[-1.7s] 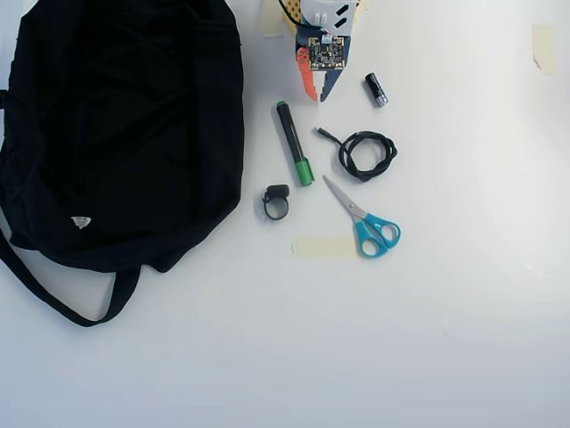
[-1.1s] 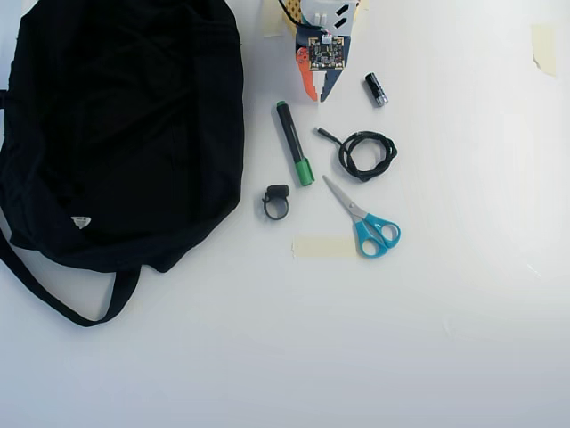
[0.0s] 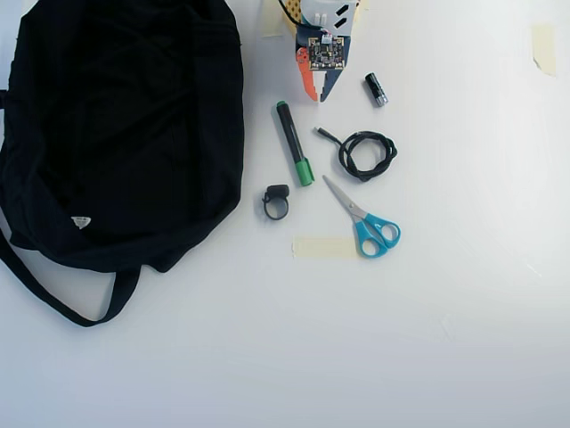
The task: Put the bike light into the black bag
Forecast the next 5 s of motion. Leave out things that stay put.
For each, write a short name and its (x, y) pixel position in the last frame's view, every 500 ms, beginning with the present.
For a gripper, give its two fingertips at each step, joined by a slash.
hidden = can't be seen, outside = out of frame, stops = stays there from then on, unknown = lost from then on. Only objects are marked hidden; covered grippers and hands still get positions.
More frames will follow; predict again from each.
gripper: (315, 105)/(315, 105) (315, 105)/(315, 105) (338, 127)/(339, 127) (362, 191)/(362, 191) (331, 250)/(331, 250) (311, 255)/(311, 255) (325, 259)/(325, 259) (321, 215)/(321, 215) (319, 201)/(319, 201) (301, 200)/(301, 199) (300, 198)/(300, 198)

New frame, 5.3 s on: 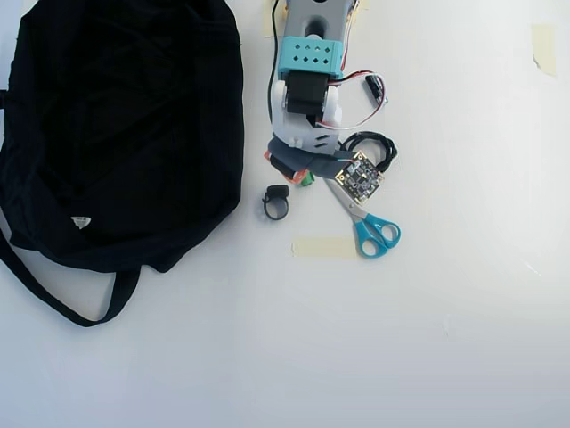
gripper: (299, 198)/(299, 198) (294, 207)/(294, 207) (297, 210)/(304, 197) (301, 224)/(308, 212) (294, 221)/(302, 209) (274, 217)/(289, 198) (274, 223)/(289, 204) (275, 224)/(290, 205) (284, 224)/(297, 204) (289, 224)/(290, 222) (292, 219)/(293, 218)

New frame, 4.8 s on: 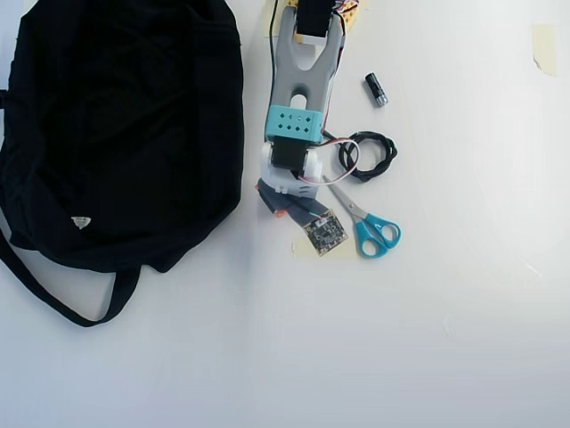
black bike light with ring strap: hidden hidden hidden hidden hidden hidden hidden (311, 75) (246, 68) (178, 53) (142, 56)
gripper: (289, 224)/(290, 222) (293, 214)/(294, 213) (301, 218)/(301, 217) (319, 220)/(319, 219) (325, 188)/(326, 187) (315, 136)/(316, 135) (313, 104)/(313, 103) (295, 106)/(296, 105) (213, 88)/(213, 88) (136, 63)/(137, 64) (106, 63)/(128, 73)

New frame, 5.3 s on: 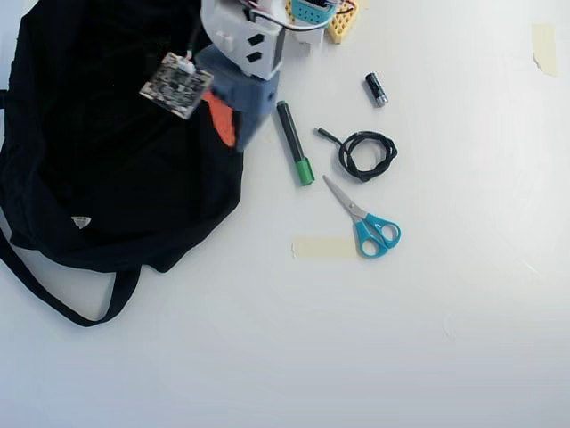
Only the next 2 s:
gripper: (221, 164)/(225, 163) (313, 126)/(313, 126) (320, 110)/(320, 110) stops

